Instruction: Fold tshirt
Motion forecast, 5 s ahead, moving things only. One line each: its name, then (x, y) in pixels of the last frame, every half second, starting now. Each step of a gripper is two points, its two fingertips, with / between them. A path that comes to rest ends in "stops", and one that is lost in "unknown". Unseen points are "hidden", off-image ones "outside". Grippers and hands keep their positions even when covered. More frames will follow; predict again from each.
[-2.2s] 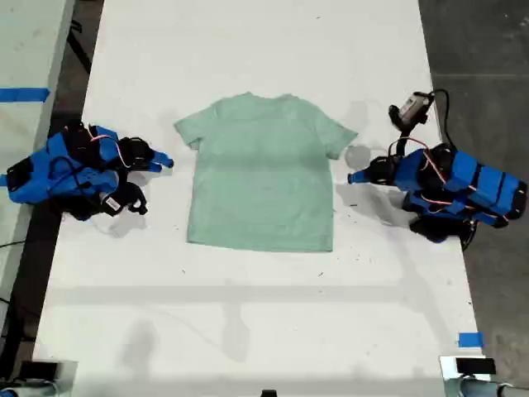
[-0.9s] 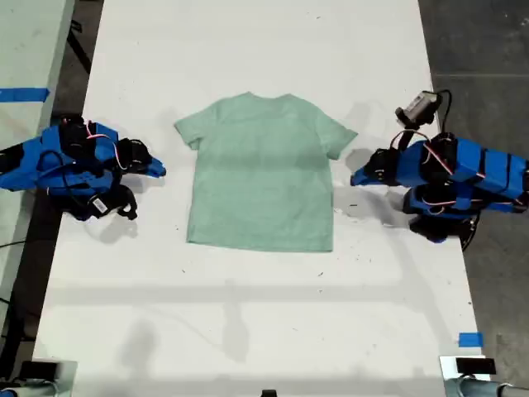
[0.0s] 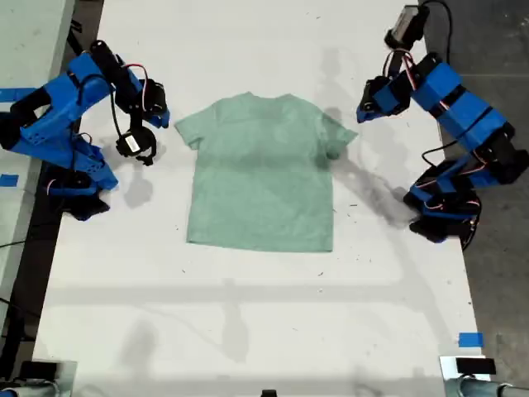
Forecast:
left gripper: (167, 125)/(164, 127) (168, 125)/(165, 127) (169, 126)/(166, 127) (170, 126)/(166, 127) (170, 126)/(166, 127) (170, 126)/(165, 127) (172, 127)/(164, 128) (185, 127)/(165, 127) (208, 119)/(173, 121) (219, 116)/(184, 119) (214, 124)/(194, 128)
right gripper: (359, 120)/(361, 121) (346, 128)/(357, 128) (333, 135)/(354, 135) (321, 139)/(343, 139) (308, 136)/(322, 136) (296, 133)/(301, 134) (271, 137)/(288, 137) (270, 143)/(298, 143) (299, 151)/(330, 150) (309, 157)/(340, 157) (311, 159)/(342, 159)

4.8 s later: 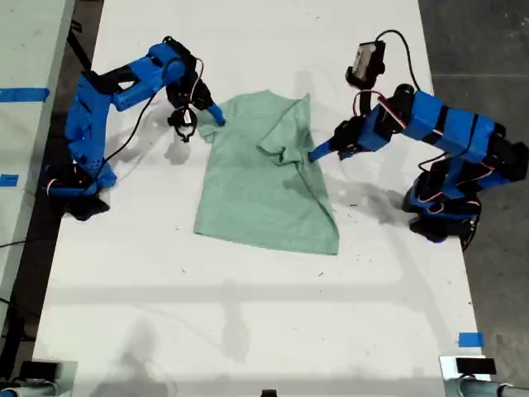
mint green t-shirt: (264, 174) (252, 167) (243, 163) (255, 165) (256, 167) (256, 167) (256, 167) (256, 167) (261, 167) (262, 169) (257, 170)
left gripper: (223, 123)/(193, 128) (201, 126)/(197, 128) (187, 119)/(184, 121) (241, 112)/(236, 114) (262, 134)/(231, 131) (233, 155)/(199, 148) (222, 180)/(187, 175) (219, 179)/(185, 175) stops
right gripper: (310, 159)/(341, 158) (312, 160)/(344, 160) (315, 162)/(345, 162) (313, 165)/(345, 165) (315, 166)/(346, 167) (315, 170)/(346, 170) (308, 192)/(338, 187) (305, 203)/(326, 198) (316, 200)/(319, 199) (299, 201)/(303, 200) (262, 212)/(277, 208)

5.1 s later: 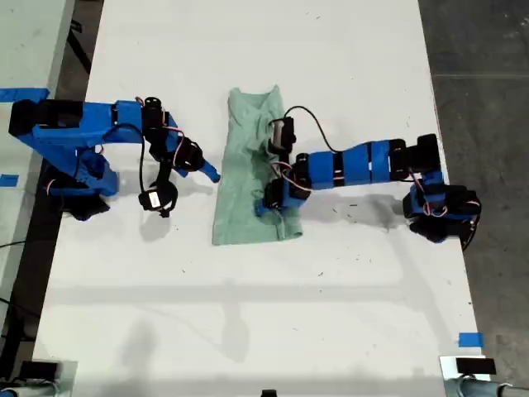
mint green t-shirt: (256, 170) (258, 171) (258, 171) (258, 171) (251, 170) stops
left gripper: (217, 180)/(184, 175) (218, 181)/(184, 176) (223, 187)/(190, 183) (233, 203)/(205, 200) (223, 205)/(213, 205) (222, 197)/(219, 198) (244, 201)/(233, 200) (257, 203)/(227, 197) (234, 199)/(199, 190) (222, 209)/(186, 201) (229, 219)/(203, 215)
right gripper: (257, 213)/(274, 209) (263, 210)/(295, 205) (281, 196)/(317, 193) (287, 194)/(322, 192) (291, 195)/(326, 194) (291, 197)/(326, 196) (292, 198)/(326, 198) (291, 200)/(326, 200) (285, 206)/(320, 204) (265, 219)/(298, 215) (254, 231)/(279, 225)

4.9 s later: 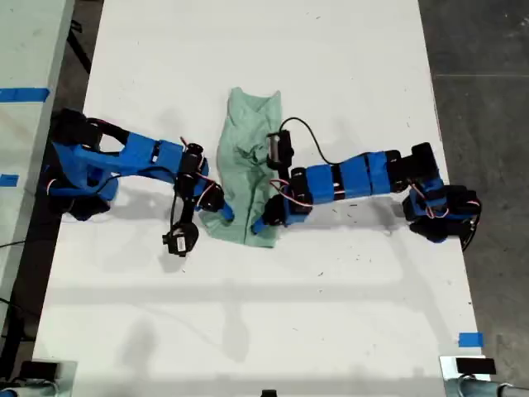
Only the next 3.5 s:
mint green t-shirt: (248, 170) (246, 167) (248, 163) (251, 159) (255, 155) (257, 147) stops
left gripper: (231, 219)/(202, 215) (220, 218)/(211, 218) (222, 197)/(218, 197) (228, 169)/(225, 170) (234, 142)/(231, 143) (242, 112)/(211, 113) (211, 111)/(183, 116) (174, 176)/(169, 178)
right gripper: (254, 231)/(281, 225) (257, 230)/(265, 228) (264, 209)/(268, 209) (272, 183)/(276, 183) (280, 157)/(284, 157) (286, 114)/(310, 125) (332, 117)/(349, 128) (351, 174)/(355, 175)

